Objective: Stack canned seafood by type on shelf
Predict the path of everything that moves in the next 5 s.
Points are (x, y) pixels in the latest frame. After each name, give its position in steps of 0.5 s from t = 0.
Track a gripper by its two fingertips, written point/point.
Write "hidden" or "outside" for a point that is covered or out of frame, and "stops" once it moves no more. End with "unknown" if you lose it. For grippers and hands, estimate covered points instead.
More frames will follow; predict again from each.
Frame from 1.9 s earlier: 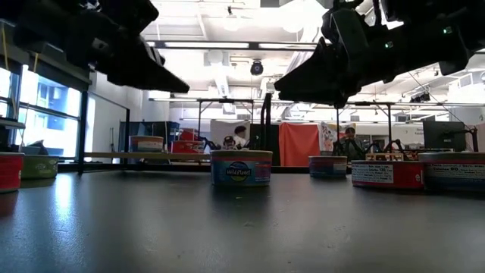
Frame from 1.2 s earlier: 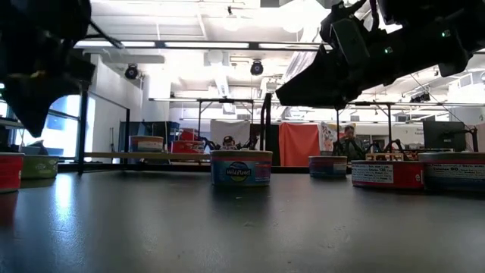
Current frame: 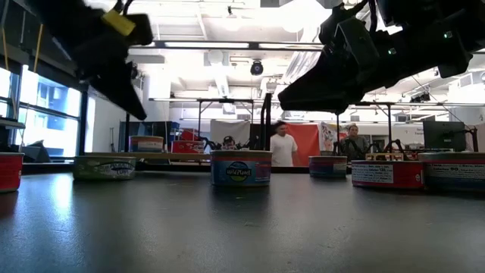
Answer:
green tuna can: (105, 168) (105, 168) (128, 168) (141, 160) (146, 169) (147, 169) (153, 167) (154, 159) (162, 151) stops
left gripper: (142, 120)/(146, 117) (121, 162)/(127, 157) (131, 165)/(136, 160) (139, 146)/(143, 142) (142, 142)/(147, 138) (144, 151)/(150, 146) (144, 161)/(150, 155) (151, 141)/(156, 136) (161, 126)/(166, 121) (166, 115)/(172, 109) (161, 123)/(175, 113)
right gripper: (281, 108)/(277, 96) (282, 108)/(277, 97) (282, 108)/(277, 97) (282, 110)/(278, 99) (275, 110)/(271, 100) (238, 110)/(234, 104) (204, 120)/(202, 111) (182, 147)/(185, 124) (182, 153)/(180, 128) (176, 149)/(183, 130) (173, 148)/(184, 135)

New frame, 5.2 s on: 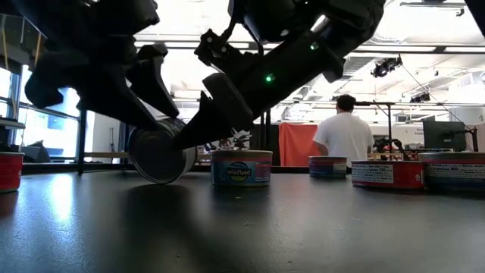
green tuna can: (162, 150) (162, 150) (161, 150) (181, 147) (206, 143) (231, 140) (235, 144) (235, 147) stops
blue Wild Planet can: (241, 168) (241, 168) (241, 168) (245, 168) (249, 168) (254, 168) stops
left gripper: (158, 129)/(177, 116) (168, 121)/(182, 107) (167, 138)/(175, 120) (181, 143)/(191, 125) (200, 143)/(213, 127) (218, 143)/(236, 128) (229, 133)/(239, 124) (237, 133)/(239, 126) (239, 140)/(240, 129) (238, 133)/(238, 124) (240, 137)/(239, 129)
right gripper: (172, 147)/(184, 137) (171, 147)/(183, 137) (170, 147)/(183, 137) (209, 141)/(218, 130) (257, 133)/(262, 120) (306, 126)/(306, 110) (309, 125)/(310, 110) (302, 126)/(304, 112) (297, 127)/(298, 117) (292, 128)/(291, 123) (286, 128)/(283, 124)

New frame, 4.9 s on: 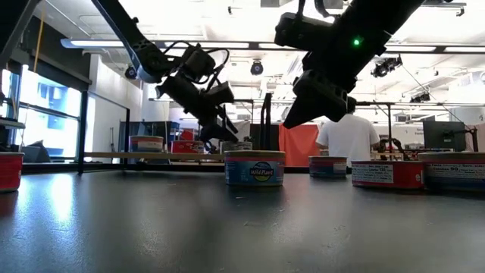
blue Wild Planet can: (255, 168) (255, 168) (255, 168) (255, 168) (257, 168) (258, 168) (260, 168) (244, 163) (207, 152) (181, 144) (155, 137)
left gripper: (237, 142)/(237, 133) (228, 113)/(229, 108) (181, 93)/(184, 89) (165, 103)/(169, 98) (211, 123)/(216, 116) (257, 143)/(262, 135) (272, 155)/(277, 149) (247, 156)/(252, 150) (207, 146)/(212, 141) (181, 139)/(187, 134) (156, 132)/(161, 128)
right gripper: (286, 128)/(283, 124) (279, 139)/(277, 135) (246, 128)/(244, 122) (227, 92)/(223, 85) (266, 111)/(260, 102) (306, 129)/(297, 119) (320, 136)/(311, 124) (316, 133)/(309, 121) (314, 131)/(308, 119) stops

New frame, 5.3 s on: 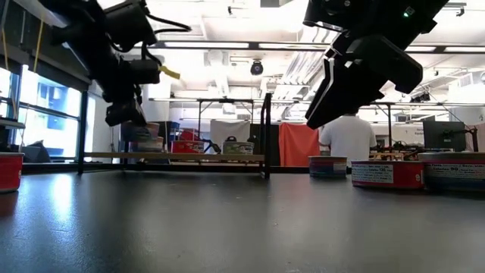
blue Wild Planet can: (139, 132) (137, 138) (136, 143) (136, 143) (136, 143) (136, 143) hidden (136, 143) (136, 143) (136, 143) hidden
red seafood can: (388, 174) (388, 174) (388, 174) (387, 174) (380, 174) (221, 172) (218, 172) (212, 172) (210, 172) (200, 171) (201, 171)
left gripper: (140, 127)/(146, 124) (136, 127)/(141, 124) (135, 121)/(139, 118) (145, 97)/(148, 94) (158, 83)/(161, 77) (157, 91)/(160, 86) (184, 162)/(188, 158) (146, 150)/(151, 145) (173, 148)/(178, 143) (150, 143)/(156, 137) (182, 168)/(190, 155)
right gripper: (311, 129)/(305, 117) (305, 124)/(300, 116) (312, 120)/(309, 116) (363, 128)/(359, 125) (371, 164)/(365, 162) (233, 91)/(222, 78) (256, 173)/(252, 169) (260, 176)/(255, 172) (256, 170)/(251, 166) (234, 170)/(229, 165) (256, 160)/(250, 156)

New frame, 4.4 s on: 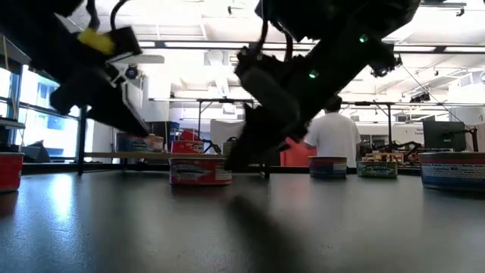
red seafood can: (200, 171) (201, 171) (194, 157) (183, 134) (177, 127) (179, 139) (180, 146) stops
left gripper: (144, 138)/(149, 133) (176, 163)/(183, 151) (184, 159)/(192, 146) (177, 135)/(183, 124) (176, 125)/(182, 118) (181, 134)/(185, 130) (183, 140)/(187, 136) (174, 122)/(177, 118) (179, 114)/(183, 110) (114, 83)/(119, 77) outside
right gripper: (230, 171)/(224, 167) (251, 162)/(246, 158) (265, 159)/(260, 154) (273, 160)/(268, 154) (277, 159)/(273, 153) (277, 159)/(273, 153) (277, 159)/(273, 152) (358, 136)/(347, 129) outside (409, 66)/(405, 62) (293, 105)/(288, 99)

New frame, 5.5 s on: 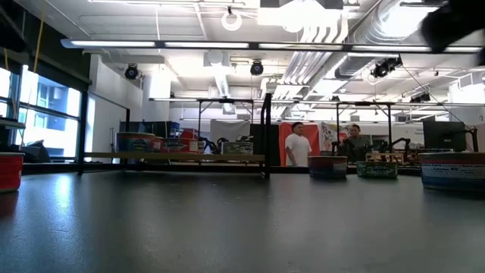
green tuna can: hidden hidden hidden hidden hidden (411, 177) (314, 176) (237, 174) (184, 172) (180, 172) (180, 171)
left gripper: (20, 50)/(25, 43) (85, 90)/(96, 84) (108, 101)/(120, 95) (103, 93)/(114, 85) (104, 87)/(114, 78) (107, 84)/(117, 76) (111, 95)/(119, 88) (164, 136)/(171, 129) (166, 140)/(172, 134) (171, 161)/(181, 151) (176, 167)/(184, 157)
right gripper: outside outside outside outside outside (408, 162)/(402, 161) (359, 156)/(354, 153) (292, 176)/(286, 171) (235, 136)/(230, 131) (250, 81)/(245, 75) (233, 106)/(228, 94)

